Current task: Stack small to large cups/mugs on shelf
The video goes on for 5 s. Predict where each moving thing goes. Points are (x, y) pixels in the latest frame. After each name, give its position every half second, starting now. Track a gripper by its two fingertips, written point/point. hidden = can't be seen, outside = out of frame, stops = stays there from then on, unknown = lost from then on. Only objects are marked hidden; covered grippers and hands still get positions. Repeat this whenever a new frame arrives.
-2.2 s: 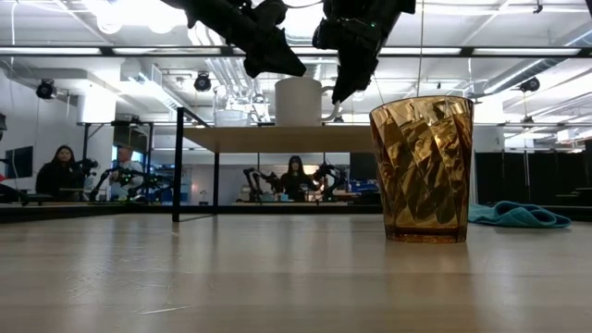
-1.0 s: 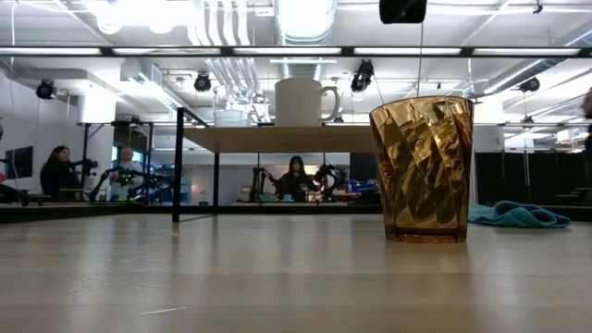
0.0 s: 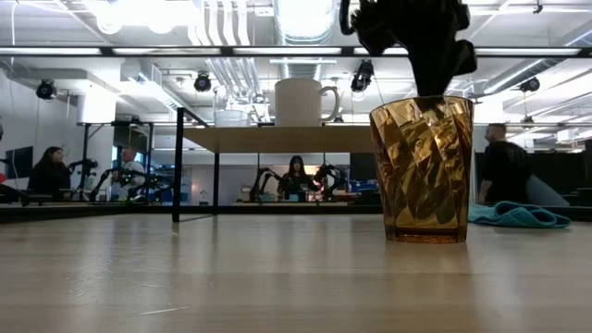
amber faceted tumbler: (423, 166) (423, 166) (423, 166) (392, 104) (367, 49) (366, 60) (374, 74) (380, 83) (383, 86) (386, 90) (381, 91)
robot's right gripper: (419, 98)/(423, 103) (426, 118)/(430, 122) (419, 133)/(423, 136) (398, 103)/(399, 103) (379, 38)/(379, 38) (376, 55)/(376, 55) (380, 63)/(380, 63) (386, 77)/(386, 77) (391, 85)/(391, 85) (388, 86)/(389, 86) (372, 85)/(374, 86)

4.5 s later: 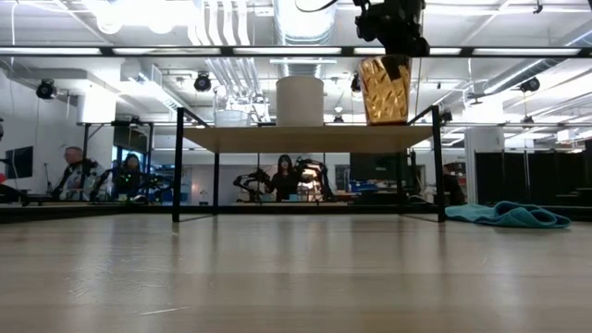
robot's left gripper: outside outside outside outside outside outside outside outside outside outside (230, 54)/(231, 52)
robot's right gripper: (388, 86)/(389, 86) (372, 85)/(374, 86) (366, 71)/(370, 74) (367, 18)/(370, 24) (375, 34)/(379, 39) (369, 61)/(372, 65) (374, 75)/(378, 78) (373, 76)/(377, 79) (372, 79)/(376, 81) (362, 59)/(366, 63) (299, 4)/(304, 13)

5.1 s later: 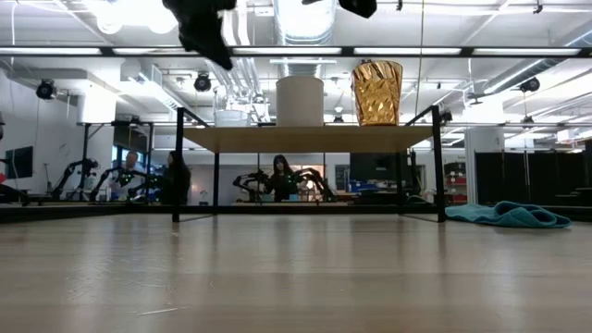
robot's left gripper: (229, 65)/(230, 64) (214, 57)/(213, 55) (208, 66)/(203, 67) (219, 79)/(215, 80) (219, 82)/(214, 83) (218, 84)/(213, 85) (225, 77)/(221, 78) outside outside outside outside
robot's right gripper: outside/(297, 8) (300, 4)/(304, 13) (300, 3)/(304, 12) (300, 3)/(304, 12) (299, 3)/(303, 12) (300, 3)/(304, 12) (300, 2)/(304, 11) outside outside outside outside

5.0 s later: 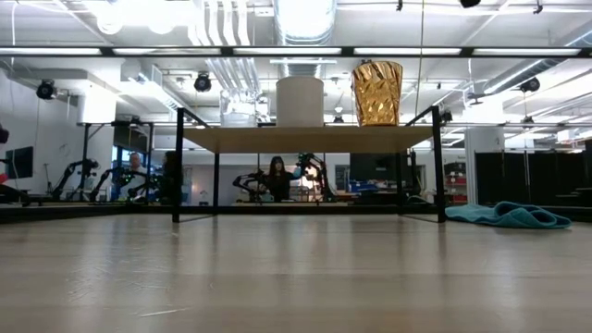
robot's left gripper: outside outside (111, 11)/(108, 4) (126, 40)/(124, 33) (144, 53)/(141, 46) (152, 75)/(150, 68) (157, 106)/(155, 100) (158, 124)/(157, 118) (158, 126)/(157, 121) (157, 104)/(155, 98) (156, 97)/(154, 91)
robot's right gripper: outside outside outside (496, 15)/(487, 27) (481, 61)/(475, 71) stops

